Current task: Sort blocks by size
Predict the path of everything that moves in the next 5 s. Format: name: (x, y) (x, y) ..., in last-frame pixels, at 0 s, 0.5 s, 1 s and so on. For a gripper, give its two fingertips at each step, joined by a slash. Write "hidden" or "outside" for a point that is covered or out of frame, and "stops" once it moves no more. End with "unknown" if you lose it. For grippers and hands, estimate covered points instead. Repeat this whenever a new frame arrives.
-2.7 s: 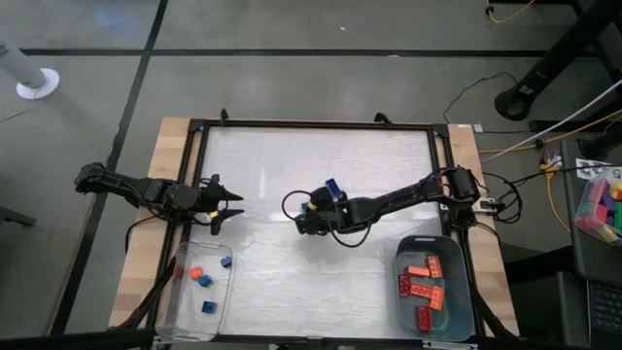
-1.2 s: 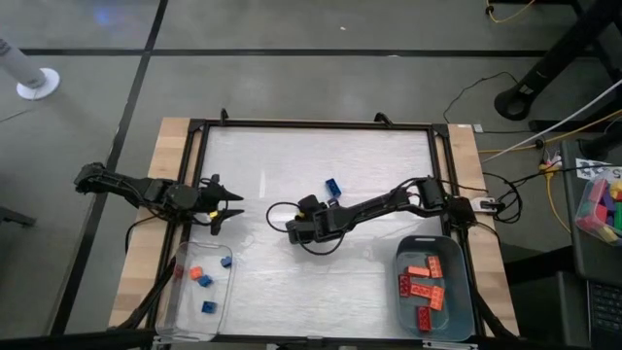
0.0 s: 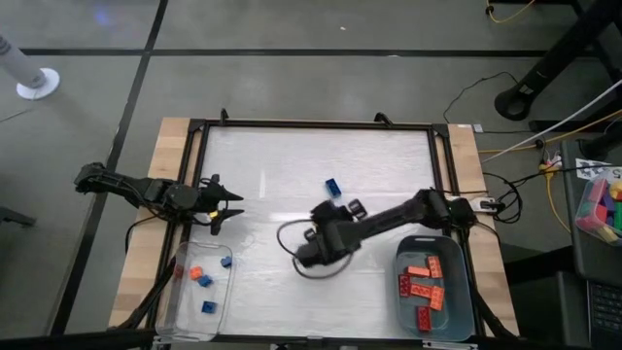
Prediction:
robot's right gripper: (327, 213)/(334, 208) (351, 245)/(358, 238) (409, 268)/(418, 262) (416, 272)/(429, 262) (376, 220)/(391, 211) (338, 184)/(352, 176) (329, 185)/(341, 177) (328, 188)/(340, 179) (329, 189)/(340, 181) (334, 187)/(340, 183) (360, 200)/(367, 194)

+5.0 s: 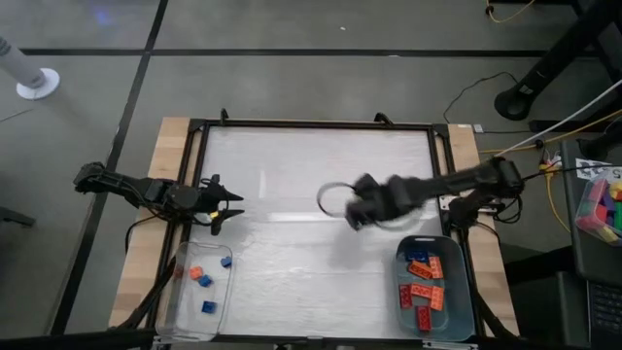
robot's right gripper: (360, 200)/(367, 194) (406, 256)/(413, 249) (419, 271)/(429, 263) (403, 264)/(414, 248) (384, 215)/(394, 196) (388, 189)/(397, 170) (365, 214)/(364, 194) (361, 220)/(359, 202) (378, 221)/(375, 204) (387, 218)/(384, 202) (391, 211)/(389, 194)

